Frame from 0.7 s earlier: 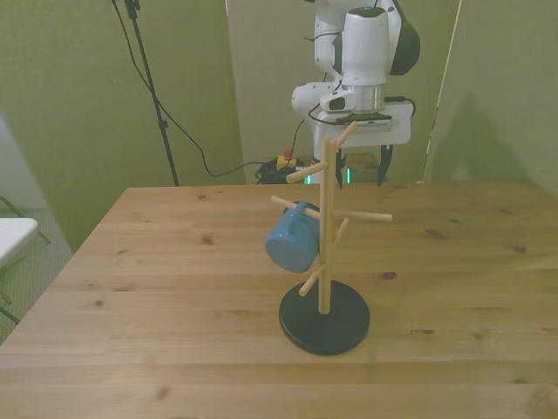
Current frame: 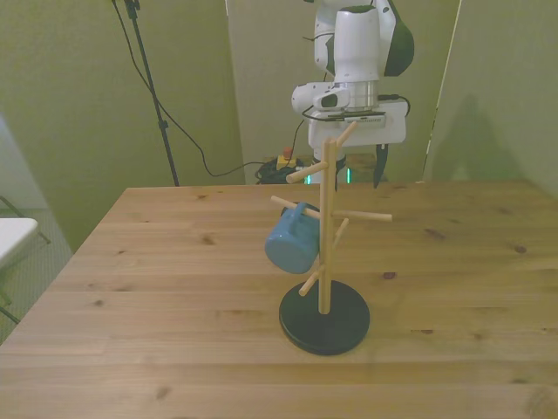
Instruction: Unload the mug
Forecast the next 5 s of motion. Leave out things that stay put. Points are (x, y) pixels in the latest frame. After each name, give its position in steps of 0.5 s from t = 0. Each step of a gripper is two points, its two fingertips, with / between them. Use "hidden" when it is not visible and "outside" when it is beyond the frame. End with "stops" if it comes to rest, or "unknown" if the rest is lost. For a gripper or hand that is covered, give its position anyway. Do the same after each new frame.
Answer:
blue mug: (294, 237) (294, 237) (294, 237) (294, 237) (294, 237) (293, 238) (293, 239) (293, 239) (293, 235) (294, 229) (293, 224)
gripper: (339, 186)/(375, 183) (303, 183)/(343, 185) (276, 191)/(318, 196) (251, 193)/(295, 203) (252, 206)/(298, 217) (242, 214)/(288, 226) (241, 224)/(288, 236) (254, 227)/(283, 234) (265, 229)/(277, 232) (272, 232)/(272, 232) (269, 225)/(269, 225)

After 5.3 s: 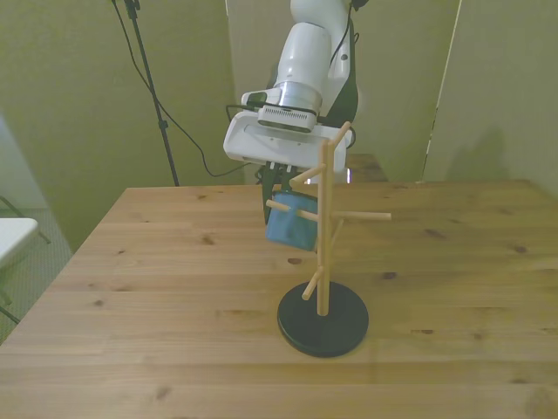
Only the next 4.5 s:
blue mug: (293, 221) (289, 215) (281, 203) (262, 188) (293, 178) (310, 184) (329, 202) (346, 219) (348, 224) (350, 225)
gripper: (272, 220)/(272, 220) (267, 214)/(267, 214) (260, 206)/(260, 206) (235, 184)/(235, 184) (281, 182)/(281, 182) (296, 184)/(296, 184) (313, 207)/(313, 207) (328, 225)/(328, 225) (329, 227)/(329, 227) (328, 219)/(343, 218)

